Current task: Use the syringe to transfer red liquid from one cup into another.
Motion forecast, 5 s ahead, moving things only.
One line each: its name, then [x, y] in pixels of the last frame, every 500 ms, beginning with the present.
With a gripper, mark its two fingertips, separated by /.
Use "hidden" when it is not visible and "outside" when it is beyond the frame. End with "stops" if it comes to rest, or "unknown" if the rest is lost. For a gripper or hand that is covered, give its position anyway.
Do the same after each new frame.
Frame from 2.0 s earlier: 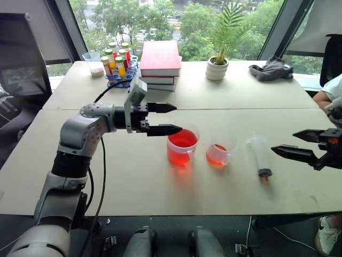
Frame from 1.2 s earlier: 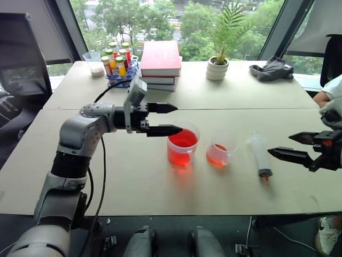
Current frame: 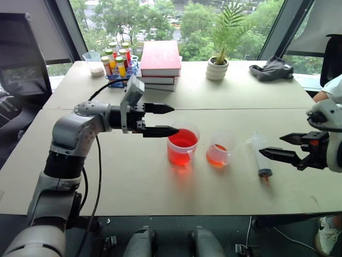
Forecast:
clear plastic syringe with orange tip: [261, 155] [261, 155] [261, 155] [261, 155] [262, 156] [232, 62] [189, 102] [183, 116] [182, 118] [182, 116] [183, 114]
left gripper: [179, 131]/[174, 109] [180, 131]/[175, 110] [181, 131]/[177, 110] [180, 133]/[174, 112] [179, 131]/[173, 110] [174, 120]/[168, 100] [167, 117]/[162, 97] [186, 103]/[178, 84] [192, 95]/[187, 81] [192, 89]/[189, 80] [192, 83]/[191, 78]
right gripper: [259, 150]/[279, 138] [259, 153]/[279, 141] [257, 143]/[277, 140] [248, 149]/[263, 146] [249, 152]/[257, 146] [220, 60]/[236, 54] [177, 101]/[193, 95] [172, 116]/[188, 109] [171, 120]/[187, 112] [172, 119]/[187, 111] [173, 117]/[188, 110]

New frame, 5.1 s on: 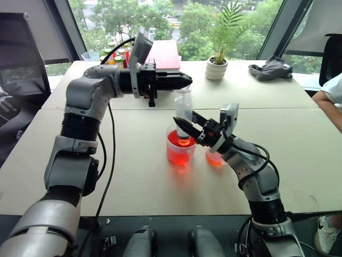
clear plastic syringe with orange tip: [183, 114] [189, 103] [224, 75] [238, 109] [234, 115] [233, 113] [231, 112] [229, 113] [237, 102] [275, 76] [275, 148]
left gripper: [192, 82]/[191, 78] [186, 86]/[180, 67] [190, 97]/[183, 75] [224, 88]/[218, 67] [251, 84]/[244, 70] [249, 81]/[247, 77] [246, 82]/[244, 79] [232, 85]/[228, 76] [203, 89]/[195, 70] [180, 115]/[173, 96] [178, 124]/[170, 105]
right gripper: [173, 117]/[189, 110] [178, 107]/[195, 99] [209, 81]/[229, 73] [224, 110]/[244, 105] [221, 115]/[240, 110] [220, 113]/[239, 108] [218, 111]/[237, 105] [217, 111]/[236, 105] [225, 99]/[244, 94] [262, 71]/[280, 67] [261, 141]/[274, 138]

